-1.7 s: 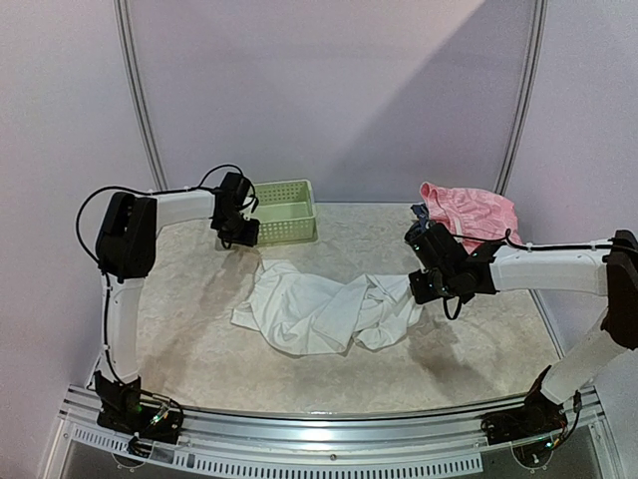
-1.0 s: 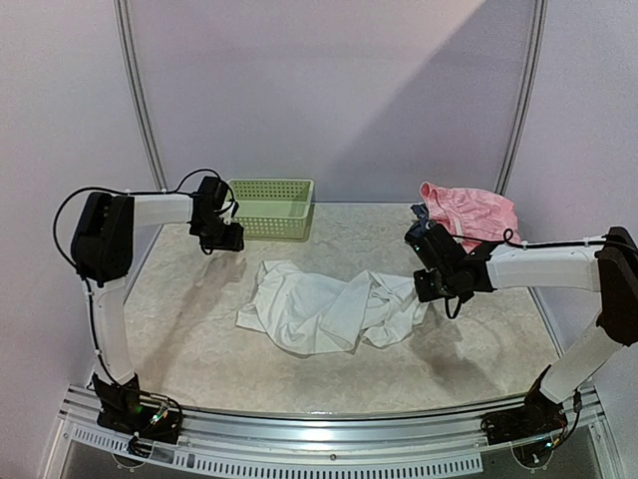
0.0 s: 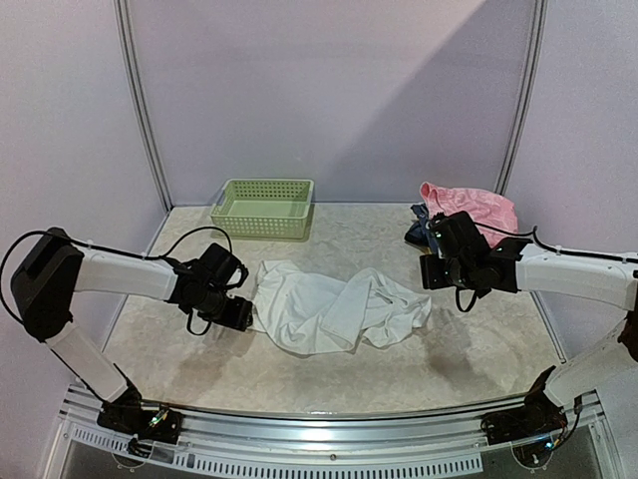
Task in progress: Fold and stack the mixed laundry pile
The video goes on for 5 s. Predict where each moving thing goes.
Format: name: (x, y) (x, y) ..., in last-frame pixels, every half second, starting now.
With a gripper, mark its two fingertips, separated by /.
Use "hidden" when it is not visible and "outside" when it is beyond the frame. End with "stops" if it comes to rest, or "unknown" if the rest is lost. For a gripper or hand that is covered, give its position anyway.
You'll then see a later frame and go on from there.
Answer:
white T-shirt: (328, 308) (328, 308) (328, 308) (328, 308) (326, 308) (325, 308) (325, 308) (325, 308) (322, 307) (318, 305) (307, 298)
robot's left gripper: (229, 316)/(252, 322) (246, 314)/(254, 315) (247, 312)/(247, 312) (235, 286)/(235, 286) (229, 283)/(229, 283) (227, 286)/(227, 286) (227, 288)/(227, 288) (227, 288)/(227, 288) (225, 288)/(225, 288) (220, 284)/(220, 284) (214, 255)/(214, 255)
robot's right gripper: (423, 268)/(450, 264) (423, 269)/(450, 265) (423, 269)/(450, 265) (419, 264)/(445, 259) (377, 285)/(399, 274) (323, 325)/(339, 308) (318, 335)/(330, 318) (326, 327)/(331, 320) (340, 297)/(341, 296) (366, 260)/(367, 260) (373, 234)/(374, 234)

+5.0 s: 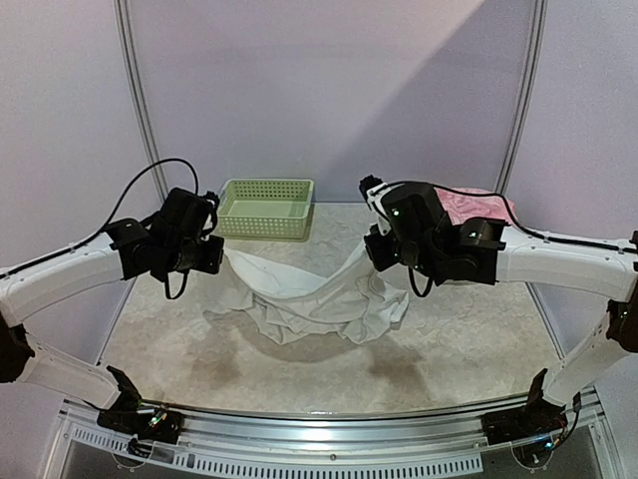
white T-shirt: (306, 297) (296, 251) (310, 267) (324, 284) (335, 305) (331, 335) stops
robot's left gripper: (214, 250)/(214, 250) (182, 173)/(182, 173) (118, 94)/(118, 94) (74, 43)/(74, 43) (244, 189)/(245, 190) (213, 214)/(244, 224) (204, 260)/(223, 260) (224, 265)/(237, 262) (233, 262)/(241, 259) (227, 258)/(227, 258) (200, 209)/(209, 213)
robot's right gripper: (373, 230)/(374, 230) (389, 128)/(390, 127) (398, 68)/(399, 68) (469, 33)/(469, 32) (415, 197)/(416, 197) (401, 218)/(421, 215) (357, 245)/(379, 240) (358, 279)/(378, 273) (364, 299)/(384, 294) (368, 306)/(388, 301) (369, 306)/(388, 302)

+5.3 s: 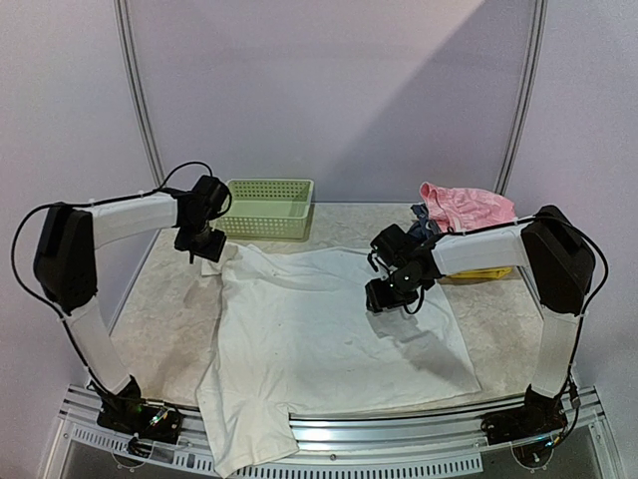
robot's left gripper: (192, 247)/(214, 255) (211, 292)/(230, 291) (233, 296)/(233, 296) (210, 289)/(237, 292) (213, 335)/(239, 346) (191, 384)/(213, 398) (216, 399)/(216, 399) (223, 338)/(223, 338) (224, 331)/(224, 331) stops
robot's right gripper: (369, 306)/(388, 301) (368, 300)/(388, 295) (372, 297)/(392, 293) (386, 299)/(410, 295) (405, 300)/(434, 297) (424, 300)/(458, 300) (427, 300)/(462, 299) (439, 302)/(471, 306) (457, 340)/(481, 349) (459, 374)/(476, 380) (466, 384)/(485, 388)

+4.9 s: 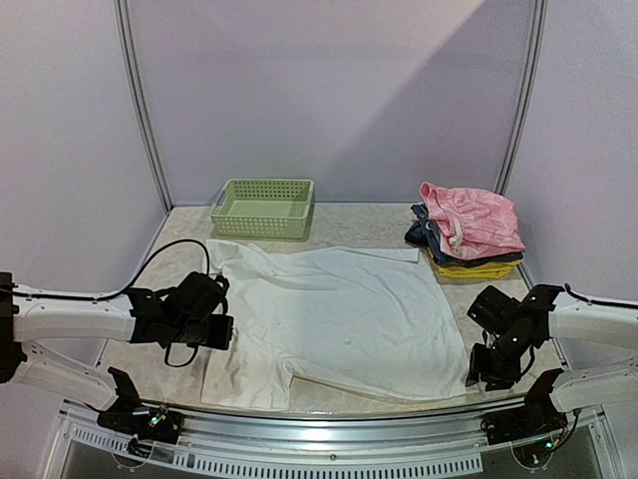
white T-shirt: (328, 322) (326, 322) (319, 308) (303, 278) (284, 251) (267, 245) (282, 278) (300, 332) stops
robot's left gripper: (229, 332)/(229, 332) (227, 332)/(227, 332) (215, 307)/(215, 307) (167, 243)/(167, 243) (89, 167)/(89, 167) (29, 76)/(29, 76) (170, 177)/(170, 177) (177, 226)/(206, 222) (185, 273)/(203, 269) (201, 287)/(212, 285) (199, 289)/(215, 286)
robot's right gripper: (467, 384)/(486, 388) (466, 384)/(471, 386) (451, 324)/(452, 324) (460, 235)/(460, 235) (475, 153)/(475, 154) (509, 70)/(509, 70) (438, 208)/(438, 208) (405, 229)/(428, 234) (386, 253)/(409, 257) (385, 262)/(407, 265) (385, 262)/(407, 264)

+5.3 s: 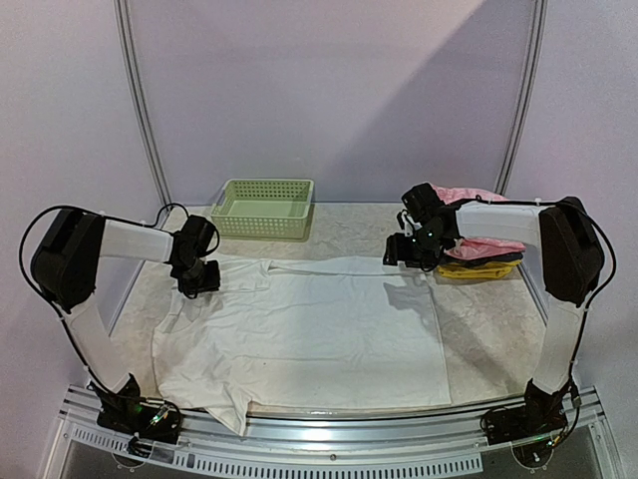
white T-shirt: (300, 332) (301, 332) (301, 328) (301, 328) (301, 327) (300, 325) (298, 321) (297, 317) stops
robot's left gripper: (203, 289)/(215, 287) (212, 283)/(212, 283) (213, 251)/(214, 250) (215, 261)/(221, 260) (219, 256)/(219, 256) (224, 212)/(224, 212) (227, 197)/(227, 197) (221, 201)/(234, 190) (201, 185)/(229, 171) (196, 241)/(230, 237) (201, 278)/(234, 279)

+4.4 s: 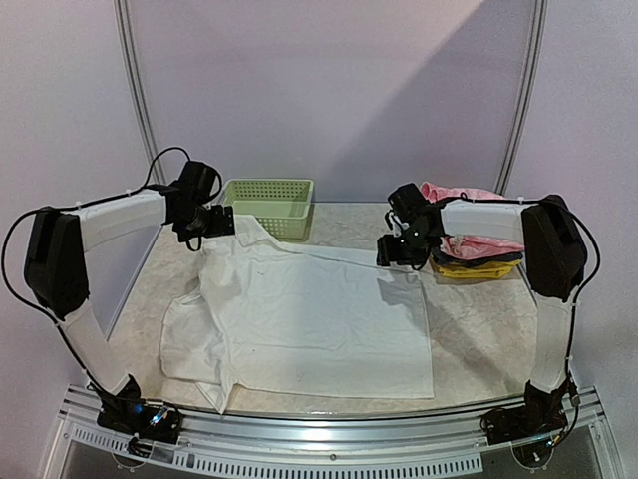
robot's left gripper: (197, 232)/(231, 227) (200, 274)/(234, 275) (212, 293)/(243, 297) (215, 300)/(245, 304) (215, 302)/(245, 307) (206, 305)/(237, 308) (177, 306)/(217, 306) (173, 330)/(208, 337) (170, 356)/(196, 360) (188, 358)/(197, 359) (195, 338)/(195, 338)
robot's right gripper: (379, 263)/(400, 262) (387, 272)/(405, 269) (391, 267)/(402, 265) (396, 262)/(396, 262) (394, 244)/(394, 244) (397, 235)/(398, 235) (379, 220)/(395, 220) (364, 217)/(382, 216) (343, 255)/(361, 253) (346, 280)/(363, 277) (349, 279)/(367, 277)

